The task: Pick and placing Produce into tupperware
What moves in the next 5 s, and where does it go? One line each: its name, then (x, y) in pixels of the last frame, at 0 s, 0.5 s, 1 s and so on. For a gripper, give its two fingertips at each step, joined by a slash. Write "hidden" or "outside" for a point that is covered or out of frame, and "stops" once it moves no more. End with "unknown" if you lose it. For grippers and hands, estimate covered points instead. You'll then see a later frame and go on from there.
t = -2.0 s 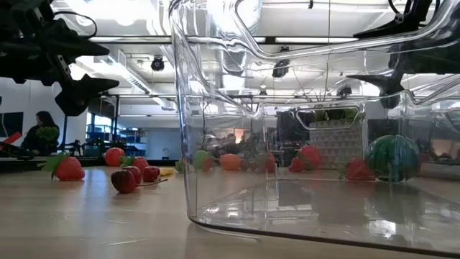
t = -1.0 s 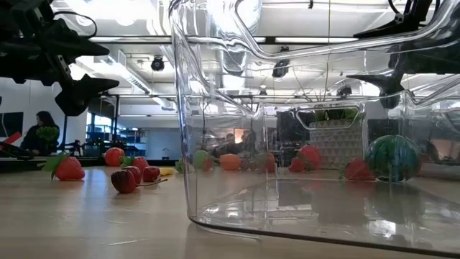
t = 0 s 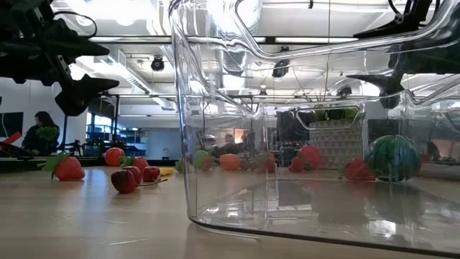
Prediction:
robot's right gripper: (348, 41)/(343, 72) (348, 41)/(343, 72) (352, 23)/(344, 54) outside outside/(380, 17) outside outside outside outside outside outside

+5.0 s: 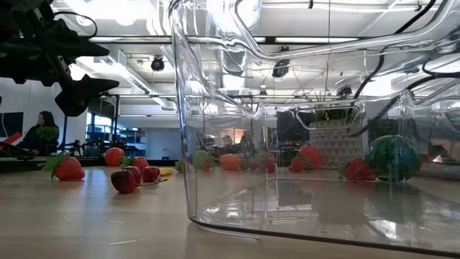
clear plastic container: (321, 122) (321, 122) (321, 122) (321, 122) (321, 122) (321, 122) (321, 122) (316, 124) (315, 124) stops
robot's right gripper: outside outside outside outside outside outside outside outside (435, 62)/outside (365, 52)/(389, 71) (366, 58)/(384, 77)

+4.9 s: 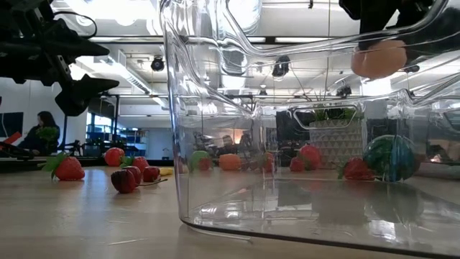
clear plastic container: (315, 124) (302, 126) (289, 128) (290, 128) (295, 128) stops
pale orange toy peach: (379, 58) (371, 54) (362, 50) (357, 84) (340, 142) (336, 162) stops
robot's left gripper: (118, 94)/(110, 68) (118, 94)/(110, 68) (118, 94)/(110, 68) (118, 94)/(110, 68) (118, 94)/(110, 69) (122, 78)/(111, 53) (126, 56)/(122, 27) (126, 30)/outside (100, 105)/(85, 98) (87, 152)/(68, 152) (71, 176)/(50, 181)
robot's right gripper: (365, 50)/(386, 71) (365, 80)/(381, 100) (355, 37)/(365, 66) (350, 47)/(344, 79) (342, 98)/(345, 123) (236, 19)/(263, 57) outside/(241, 24) (224, 8)/(247, 38) (242, 23)/(265, 48) (253, 22)/(276, 48) (263, 24)/(285, 50)

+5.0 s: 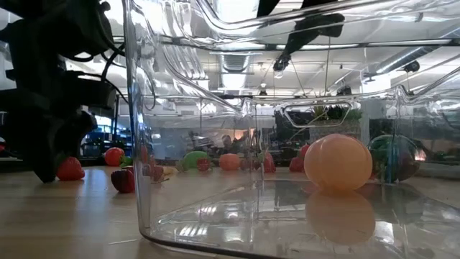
toy strawberry with green leaves: (65, 168) (67, 168) (81, 152) (165, 49) (263, 48) (278, 172) (259, 169) stops
robot's left gripper: (71, 176)/(50, 181) (76, 174)/(65, 178) (91, 157)/(83, 157) (174, 57)/(171, 45) (268, 58)/(273, 41) (283, 89)/(301, 52) (217, 45)/(230, 13) (136, 66)/(156, 63) (133, 109)/(146, 110) (121, 133)/(133, 135) (114, 131)/(126, 134)
robot's right gripper: (263, 24)/(285, 50) (266, 27)/(287, 52) (265, 12)/(287, 40) outside outside outside outside outside outside stops

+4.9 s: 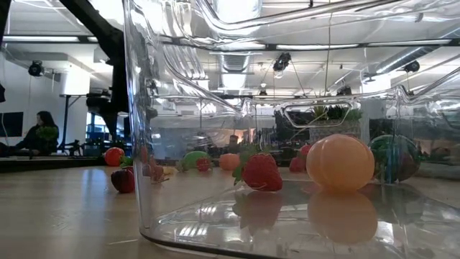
pale orange toy peach: (341, 163) (341, 163) (341, 163) (341, 163) (341, 163) (341, 163) (346, 163) (355, 163) (364, 163) (362, 163) (358, 163)
toy strawberry with green leaves: (258, 170) (258, 170) (258, 170) (258, 170) (258, 170) (258, 170) (253, 172) (245, 175) (236, 179) (225, 179) (220, 179)
round red toy tomato: (114, 157) (114, 157) (114, 157) (115, 156) (131, 135) (177, 74) (211, 71) (237, 106) (263, 142) (293, 157) (310, 158)
robot's left gripper: (116, 131)/(127, 135) (106, 145)/(124, 149) (108, 149)/(127, 153) (107, 156)/(121, 160) (118, 151)/(130, 153) (179, 95)/(186, 91) (232, 20)/outside (262, 80)/(272, 55) (262, 87)/(283, 45) (224, 47)/outside (201, 34)/outside
robot's right gripper: outside outside outside outside/(353, 1) outside/(353, 2) outside/(353, 3) outside outside outside outside outside

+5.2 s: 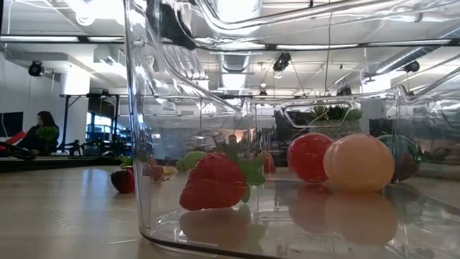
round red toy tomato: (313, 158) (303, 158) (299, 158) (296, 158) stops
small red toy fruit: hidden hidden hidden hidden hidden hidden hidden hidden hidden (417, 7) (370, 32)
robot's left gripper: (195, 46)/(200, 5) (188, 65)/(191, 32) (192, 70)/(198, 41) (195, 72)/(203, 45) (196, 74)/(203, 48) (195, 75)/(203, 50) (196, 76)/(204, 52) (199, 73)/(208, 47) (207, 68)/(217, 39) (204, 70)/(218, 40) (192, 80)/(209, 50)
robot's right gripper: outside outside outside outside outside outside outside outside outside outside/(454, 11) (370, 20)/(367, 43)

